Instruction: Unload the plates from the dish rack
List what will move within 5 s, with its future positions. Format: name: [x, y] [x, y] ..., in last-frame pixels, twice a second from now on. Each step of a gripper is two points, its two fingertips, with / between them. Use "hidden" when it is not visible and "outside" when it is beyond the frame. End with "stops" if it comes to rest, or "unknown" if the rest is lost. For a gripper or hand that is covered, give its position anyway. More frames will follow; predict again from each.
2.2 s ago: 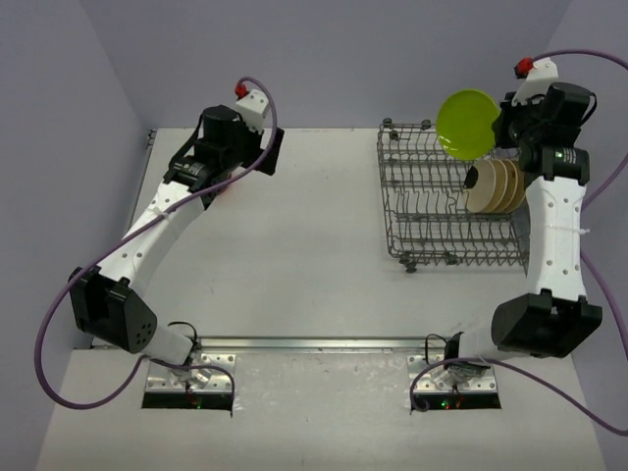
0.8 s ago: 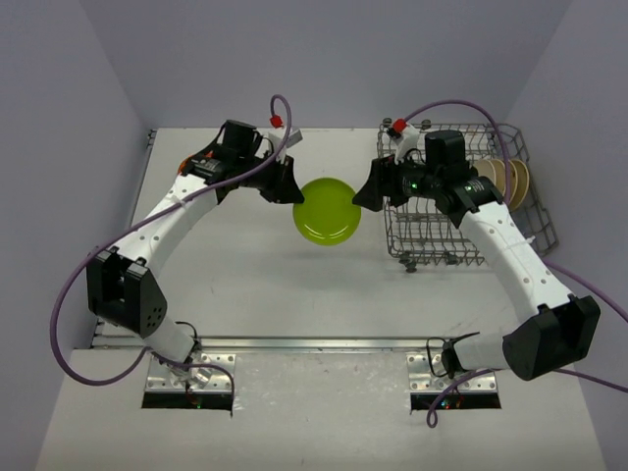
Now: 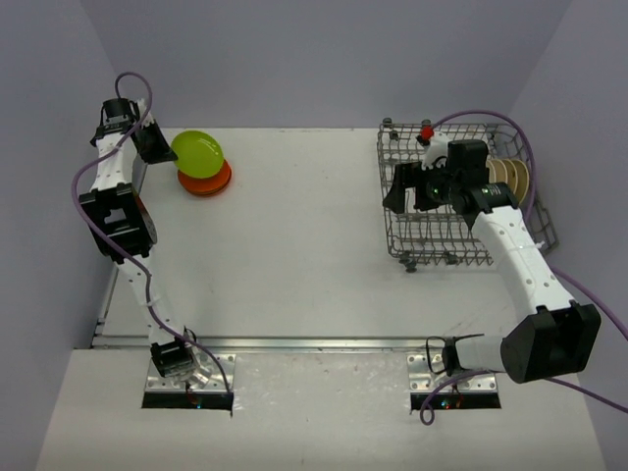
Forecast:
lime green plate: [197, 154] [203, 165] [204, 171] stops
cream plate with dark patch: [480, 186] [480, 186] hidden [480, 186] [480, 186] [486, 171] [496, 149] [416, 160] [355, 204] [325, 188] [286, 176]
robot's left gripper: [178, 157]/[178, 157] [173, 169]/[188, 162] [238, 147]/[263, 157] [267, 178]/[289, 196] [266, 169]/[289, 186] [266, 169]/[289, 187] [263, 158]/[291, 178] [299, 173]/[322, 198] [314, 202]/[325, 215] [307, 193]/[307, 193] [260, 187]/[260, 187]
robot's right gripper: [384, 202]/[413, 197] [386, 203]/[416, 198] [425, 186]/[459, 184] [486, 170]/[507, 169] [494, 172]/[503, 171] [494, 178]/[495, 178] [519, 141]/[519, 141] [410, 177]/[410, 177] [369, 200]/[369, 200] [361, 201]/[385, 191] [380, 201]/[410, 192]

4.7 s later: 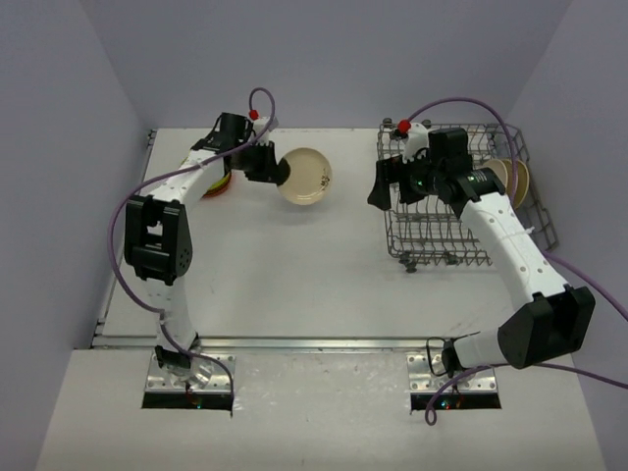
cream plate with dark patch: [304, 177] [270, 175] stops
cream plate with dark patch: [491, 185] [491, 185] hidden [491, 185] [491, 185] [491, 185] [491, 185] [493, 178] [499, 161] [474, 152] [380, 200]
robot's left gripper: [283, 182]/[283, 182] [252, 181]/[256, 181] [242, 182]/[252, 182] [240, 153]/[264, 160] [252, 156]/[281, 171] [252, 157]/[281, 172] [252, 160]/[281, 176] [251, 159]/[280, 174] [249, 158]/[279, 174] [265, 167]/[294, 187] [310, 189]/[326, 208]
robot's right gripper: [370, 199]/[398, 190] [381, 204]/[411, 195] [397, 200]/[429, 193] [486, 177]/[513, 176] [497, 174]/[510, 174] [498, 171]/[507, 170] [500, 170]/[512, 169] [502, 175]/[508, 175] [510, 173]/[510, 173] [507, 128]/[507, 128] [387, 195]/[387, 195]

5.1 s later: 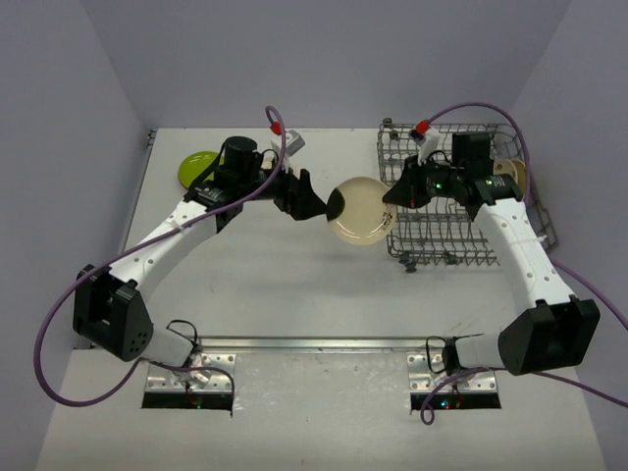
cream plate with dark patch: [361, 210] [346, 218] [278, 172] [259, 168] [271, 177] hidden hidden hidden hidden [271, 177] [271, 177]
tan plate with floral pattern: [500, 185] [500, 185] [500, 185] [500, 185] [500, 185] [500, 185] [500, 185] [500, 185] [500, 184] [489, 156] [406, 192]
robot's left gripper: [312, 192]/[328, 209] [322, 206]/[323, 206] [273, 177]/[273, 177] [240, 166]/[240, 166] [233, 169]/[251, 167] [255, 153]/[286, 169] [264, 164]/[294, 186] [265, 163]/[294, 185] [267, 167]/[296, 189] [264, 146]/[296, 168] [303, 161]/[325, 183]
robot's right gripper: [383, 198]/[383, 198] [368, 206]/[369, 206] [375, 198]/[403, 193] [394, 201]/[424, 199] [396, 201]/[425, 199] [447, 186]/[481, 187] [495, 165]/[517, 164] [509, 173]/[523, 171] [513, 181]/[515, 180] [541, 139]/[542, 139] [415, 193]/[415, 192]

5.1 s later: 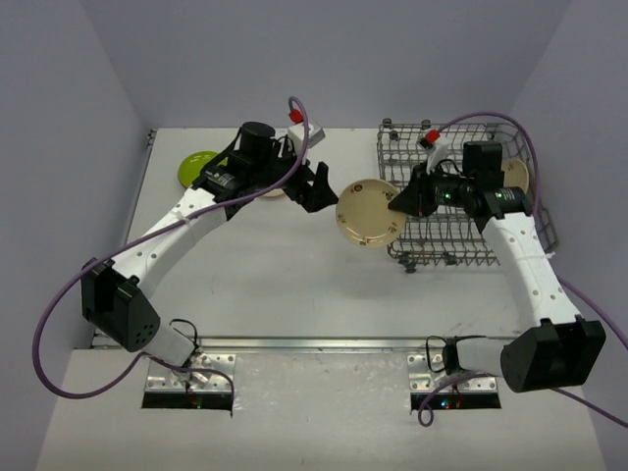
tan plate with floral pattern: [371, 213] [344, 203] [276, 165] [270, 170] [271, 174] stops
tan plate with floral pattern: [510, 185] [510, 185] [510, 185] hidden hidden [510, 185] [510, 185] [510, 185] [511, 185] [497, 181] [441, 172]
robot's left gripper: [319, 178]/[338, 200] [334, 202]/[334, 202] [265, 169]/[265, 169] [250, 172]/[250, 172] [238, 176]/[255, 173] [279, 156]/[302, 169] [281, 163]/[305, 180] [285, 163]/[310, 180] [283, 164]/[308, 181] [284, 161]/[309, 178] [271, 148]/[296, 161]
robot's right gripper: [390, 204]/[391, 204] [377, 201]/[378, 201] [394, 197]/[421, 195] [425, 199]/[454, 204] [455, 201]/[488, 210] [510, 184]/[538, 188] [520, 183]/[546, 186] [513, 193]/[533, 194] [518, 189]/[528, 189] [534, 178]/[534, 178] [501, 161]/[501, 161]

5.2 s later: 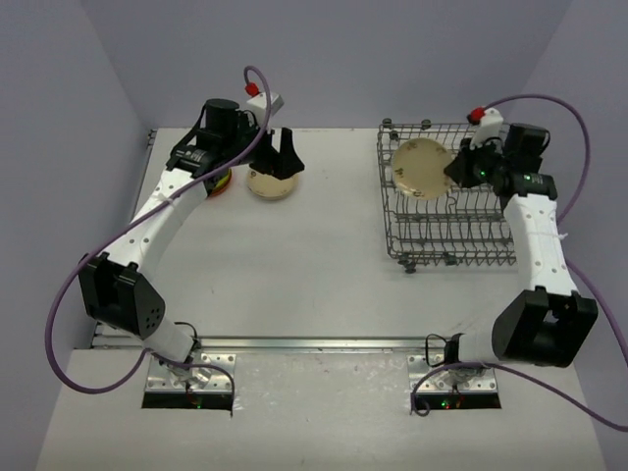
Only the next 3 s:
tan plate with floral pattern: [423, 169] [351, 203] [337, 206] [270, 162] [270, 173] stops
robot's left gripper: [283, 154]/[303, 167] [316, 186]/[330, 202] [320, 197]/[320, 197] [253, 158]/[253, 158] [245, 171]/[263, 170] [219, 150]/[249, 155] [196, 207]/[230, 218]
robot's right gripper: [446, 169]/[446, 169] [367, 204]/[367, 204] [359, 209]/[372, 202] [370, 221]/[394, 211] [380, 223]/[406, 215] [400, 220]/[431, 213] [419, 243]/[453, 239]

